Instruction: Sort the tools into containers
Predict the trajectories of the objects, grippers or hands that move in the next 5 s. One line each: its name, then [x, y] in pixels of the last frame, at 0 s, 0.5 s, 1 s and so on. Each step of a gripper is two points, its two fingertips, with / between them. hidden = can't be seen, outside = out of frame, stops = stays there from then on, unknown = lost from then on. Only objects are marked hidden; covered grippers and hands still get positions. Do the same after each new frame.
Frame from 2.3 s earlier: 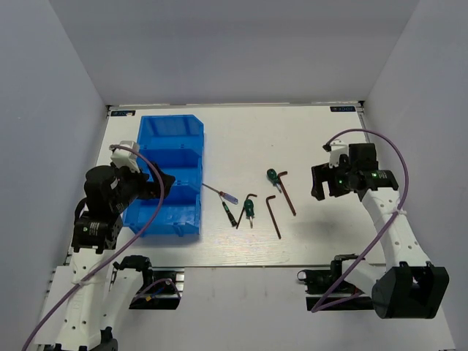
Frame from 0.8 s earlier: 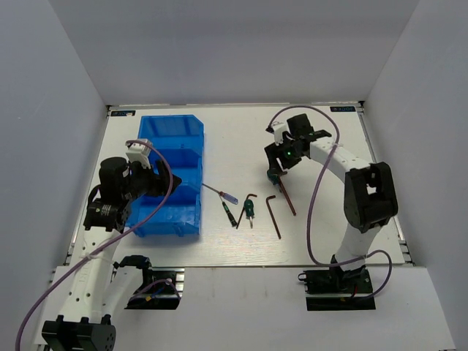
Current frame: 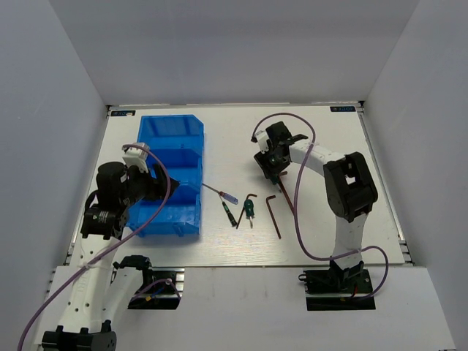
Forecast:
stubby green screwdriver with orange cap: [273, 178] [268, 171] [225, 130] [205, 126] [191, 129] [189, 136] stops
robot's left gripper: [161, 181]/[178, 182] [162, 182]/[175, 183] [162, 177]/[174, 177] [162, 181]/[174, 181] [161, 183]/[175, 182] [170, 183]/[179, 183] [211, 193]/[212, 193] [236, 202]/[247, 204] [247, 206]/[257, 207] [246, 200]/[256, 201] [239, 205]/[249, 206]
robot's right gripper: [267, 177]/[275, 170] [265, 175]/[271, 170] [214, 123]/[218, 117] [184, 121]/[188, 114] [181, 128]/[184, 120] [189, 135]/[195, 124] [262, 153]/[275, 143] [300, 196]/[308, 191] [308, 194]/[317, 191] [309, 199]/[318, 197] [308, 204]/[316, 202]

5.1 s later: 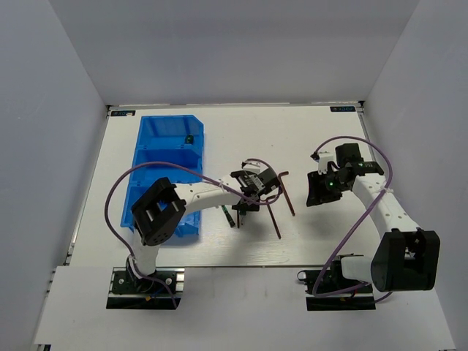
stubby green screwdriver: [243, 209] [247, 207] [250, 205] [251, 202] [241, 175] [202, 123] [180, 128] hidden hidden hidden [165, 139]
large brown hex key: [286, 192] [286, 192] [286, 192] [286, 192] [286, 192] [286, 192] [286, 192] [286, 192] [286, 192] [288, 192] [253, 158]
robot's left gripper: [239, 206]/[249, 207] [243, 208]/[250, 208] [247, 205]/[254, 206] [249, 203]/[255, 204] [240, 177]/[247, 178] [197, 120]/[203, 116] [174, 126]/[180, 122] [176, 124]/[179, 123] [187, 165]/[198, 165] [181, 178]/[192, 179] [179, 179]/[190, 179]
robot's right gripper: [308, 204]/[316, 202] [308, 204]/[317, 202] [308, 204]/[318, 202] [308, 203]/[318, 202] [309, 203]/[310, 203] [304, 205]/[305, 205] [300, 203]/[307, 201] [295, 205]/[303, 202] [282, 194]/[290, 190] [283, 186]/[283, 186] [249, 153]/[249, 153]

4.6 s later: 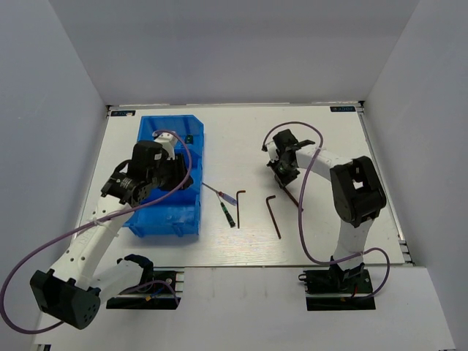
large brown hex key: [288, 192] [248, 153] [191, 156] [170, 159] hidden hidden [167, 175] hidden hidden hidden hidden
medium brown hex key: [273, 216] [273, 216] [273, 216] [273, 216] [273, 216] [273, 216] [273, 216] [273, 208] [271, 204] [213, 151] hidden
robot's left gripper: [181, 180]/[193, 181] [178, 177]/[189, 178] [167, 174]/[179, 175] [167, 177]/[179, 178] [191, 176]/[191, 176] [220, 190]/[230, 193] [225, 191]/[239, 194] [212, 182]/[228, 184] [202, 183]/[219, 184] [197, 177]/[213, 178] [190, 182]/[206, 183]
robot's right gripper: [283, 186]/[283, 186] [239, 150]/[239, 150] [183, 153]/[183, 153] [164, 160]/[164, 155] [205, 140]/[205, 140] [278, 220]/[284, 214] [272, 218]/[278, 214] [273, 207]/[274, 207] [268, 203]/[269, 202] [205, 143]/[205, 143] [168, 152]/[168, 152]

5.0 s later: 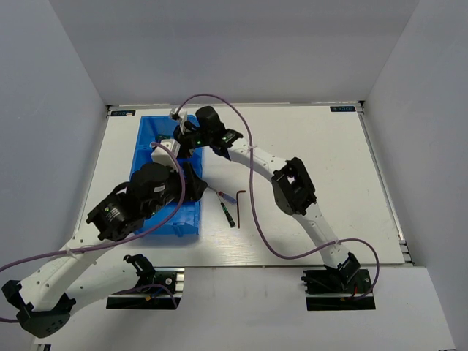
small brown hex key: [238, 208] [238, 208] [238, 208] [238, 208] [239, 208] [243, 207] [243, 190] [191, 167] [179, 172] [173, 179] [174, 180]
robot's left gripper: [190, 182]/[206, 183] [215, 184]/[215, 184] [240, 208]/[246, 210] [239, 214]/[248, 215] [235, 213]/[245, 215] [242, 213]/[242, 213] [246, 188]/[246, 188] [193, 171]/[193, 171] [179, 162]/[185, 150] [188, 153]/[188, 153] [166, 177]/[186, 175]
robot's right gripper: [167, 155]/[167, 154] [199, 136]/[199, 136] [291, 173]/[291, 173] [302, 181]/[302, 181] [302, 192]/[302, 192] [305, 191]/[305, 191] [305, 193]/[305, 193] [304, 194]/[304, 194] [299, 196]/[306, 196] [273, 186]/[276, 183] [228, 192]/[232, 185]

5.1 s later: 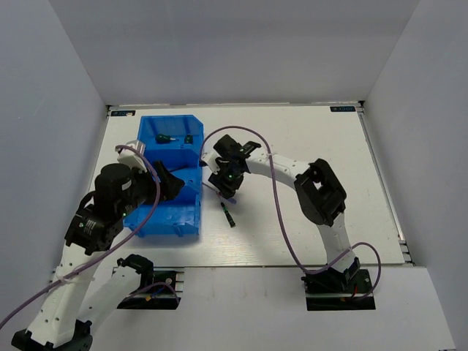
blue-handled screwdriver: [222, 194] [222, 191] [223, 187] [215, 177] hidden [166, 215] stops
thin black and green screwdriver: [227, 211] [227, 211] [227, 211] [227, 211] [227, 211] [227, 211] [227, 211] [227, 211] [226, 211] [226, 208] [226, 198]
robot's left gripper: [163, 184]/[183, 181] [165, 194]/[184, 190] [165, 194]/[184, 192] [158, 184]/[177, 183] [149, 182]/[168, 182] [168, 182]/[171, 182] [208, 199]/[211, 199] [224, 216]/[237, 212] [226, 220]/[238, 216] [226, 220]/[230, 219] [209, 206]/[212, 203]
robot's right gripper: [226, 197]/[230, 189] [225, 201]/[229, 193] [232, 193]/[233, 191] [216, 190]/[217, 187] [175, 202]/[175, 199] [192, 189]/[192, 189] [265, 193]/[269, 187] [283, 190]/[291, 185] [287, 196]/[295, 192] stops

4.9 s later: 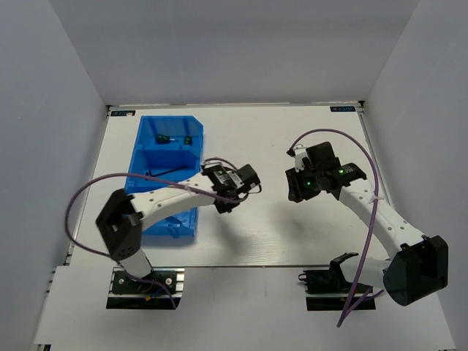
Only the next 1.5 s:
thin black and green screwdriver: [226, 198] hidden hidden [146, 217]
robot's left gripper: [224, 206]/[228, 204] [177, 215]/[179, 212] [167, 217]/[176, 202] [208, 185]/[231, 185]
robot's right gripper: [290, 197]/[298, 194] [289, 198]/[297, 194] [289, 201]/[299, 196] [290, 200]/[310, 191]

